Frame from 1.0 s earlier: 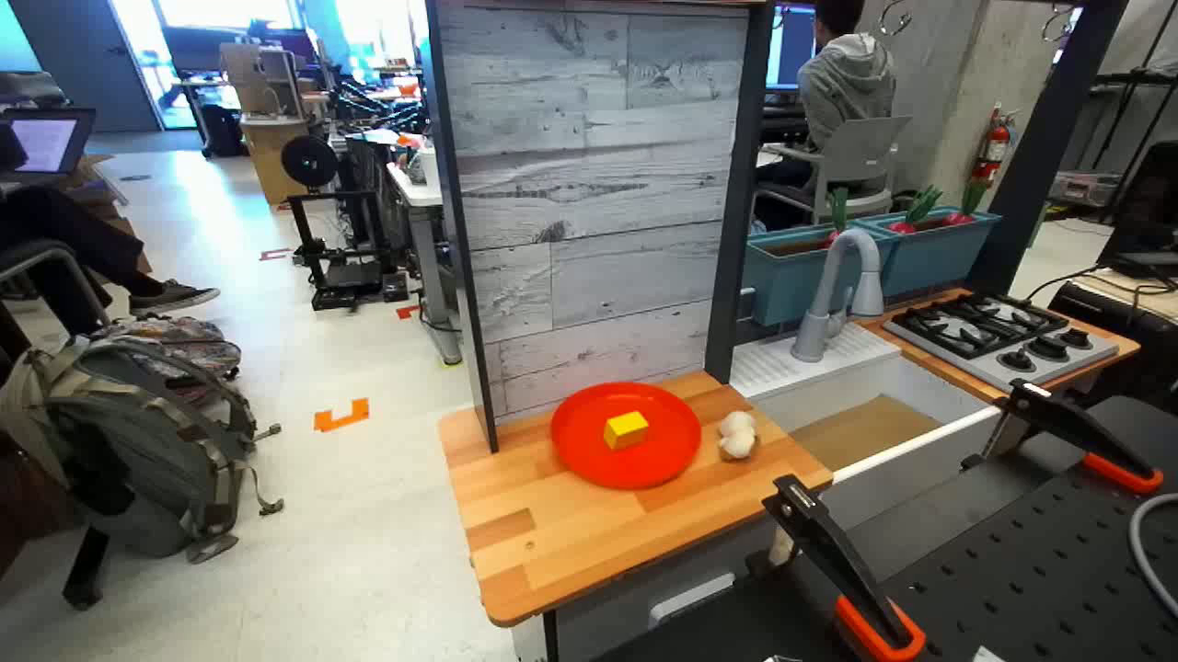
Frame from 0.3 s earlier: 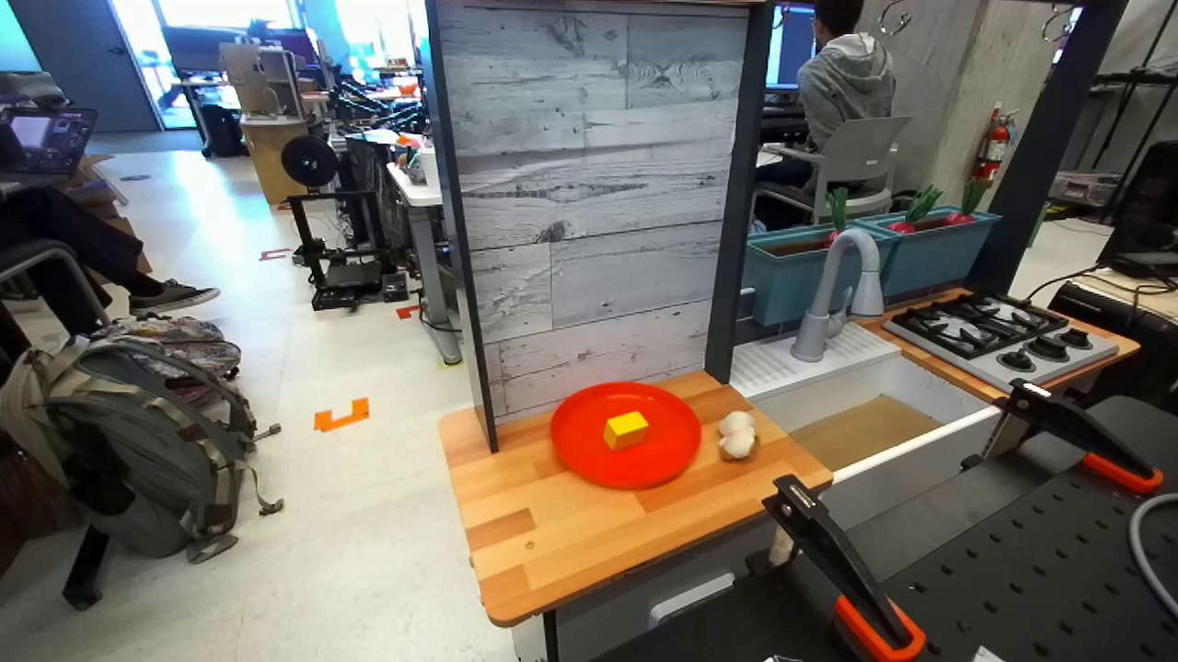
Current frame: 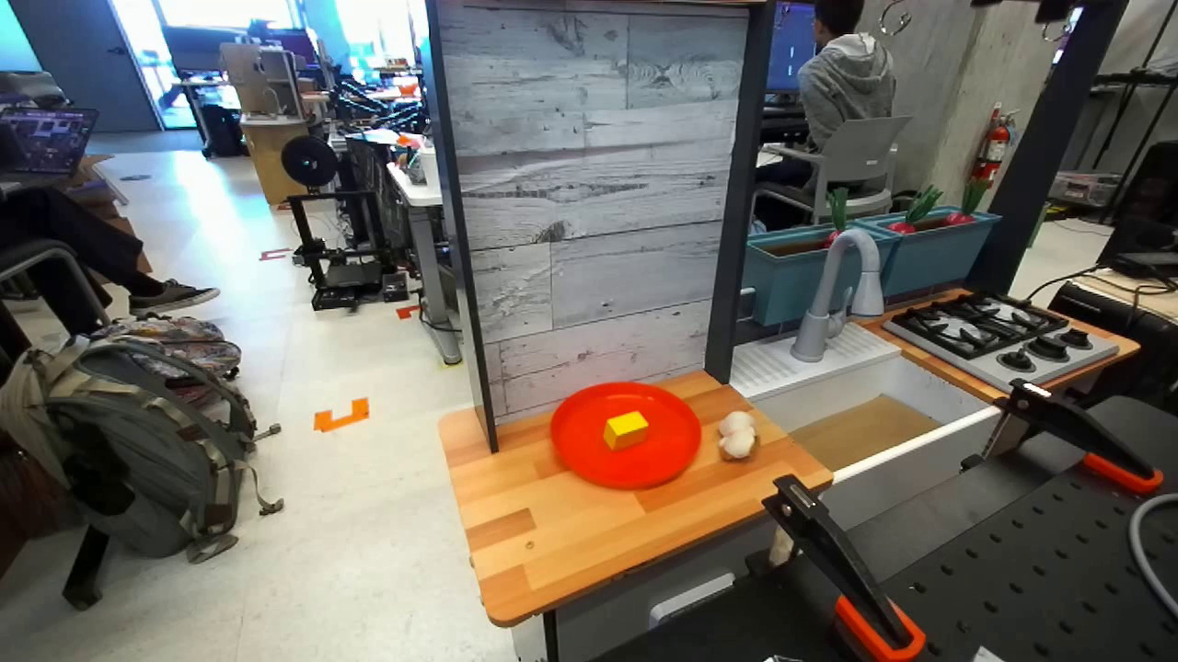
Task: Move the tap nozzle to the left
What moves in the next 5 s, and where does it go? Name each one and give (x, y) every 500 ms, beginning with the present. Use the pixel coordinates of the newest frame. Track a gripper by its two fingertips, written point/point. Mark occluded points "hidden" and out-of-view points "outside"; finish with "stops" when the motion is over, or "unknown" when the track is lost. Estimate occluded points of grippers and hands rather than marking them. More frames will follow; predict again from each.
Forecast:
gripper: (1052, 20)/(994, 6) (962, 159)/(907, 156) (920, 242)/(867, 241) (889, 271)/(839, 270) (861, 282)/(840, 282) (858, 284)/(852, 284) (885, 271)/(856, 272) (924, 252)/(869, 255) (911, 254)/(857, 257) (891, 265)/(859, 267) (880, 272)/(866, 273)

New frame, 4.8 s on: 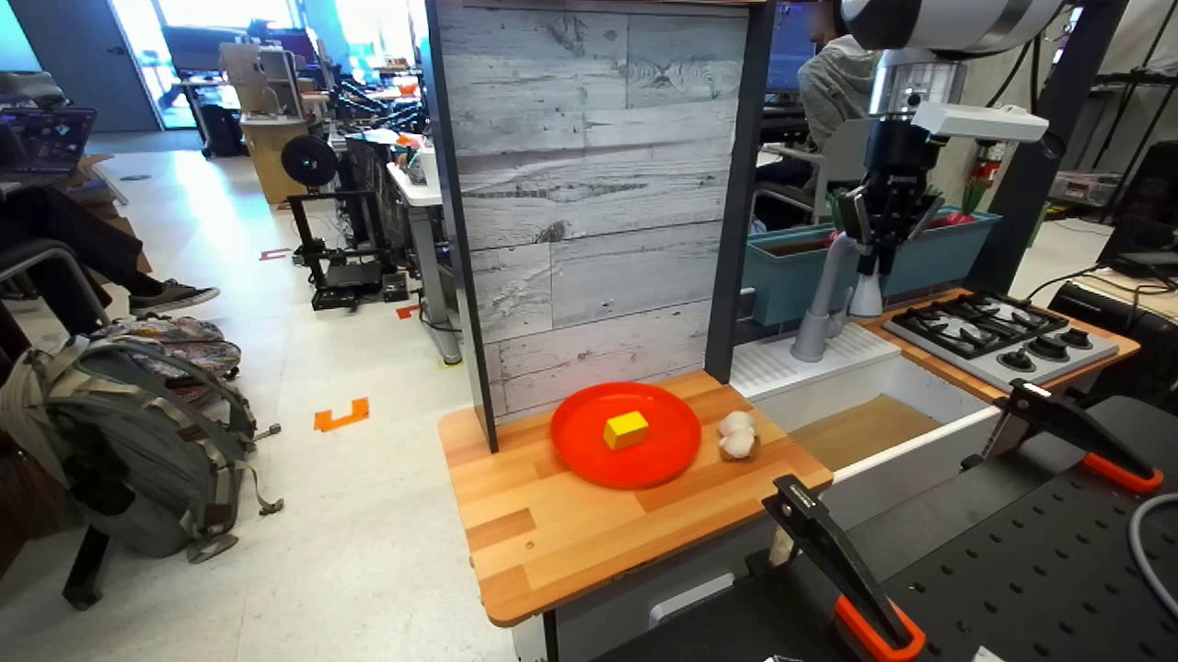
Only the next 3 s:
gray toy faucet: (839, 287) (834, 288) (828, 289) (820, 291) (808, 287) stops
gripper: (881, 273)/(867, 274) (874, 271)/(860, 271) (863, 270)/(849, 269) (841, 269)/(827, 266) (809, 264)/(795, 260) (810, 265)/(786, 257) (820, 261)/(768, 243)

